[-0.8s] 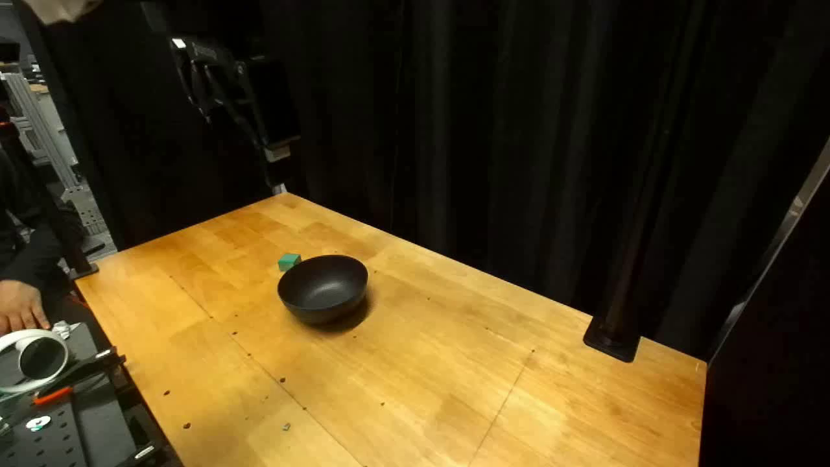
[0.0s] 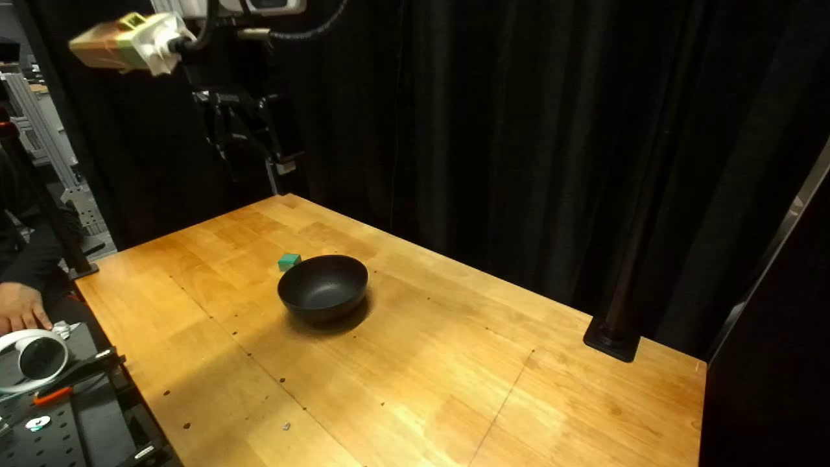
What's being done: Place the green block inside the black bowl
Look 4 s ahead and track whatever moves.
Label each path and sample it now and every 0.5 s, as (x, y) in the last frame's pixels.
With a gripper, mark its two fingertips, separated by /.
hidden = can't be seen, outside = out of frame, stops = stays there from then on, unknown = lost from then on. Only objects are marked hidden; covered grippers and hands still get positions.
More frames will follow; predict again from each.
green block: (289, 262) (289, 262) (289, 262) (289, 262) (289, 262) (290, 262) (300, 255) (321, 250) (340, 254)
gripper: (288, 192)/(245, 181) (285, 206)/(249, 200) (282, 226)/(250, 217) (283, 234)/(251, 228) (303, 257)/(271, 253) (309, 270)/(281, 267) (310, 266)/(295, 264) (339, 239)/(324, 241) (346, 258)/(324, 261)

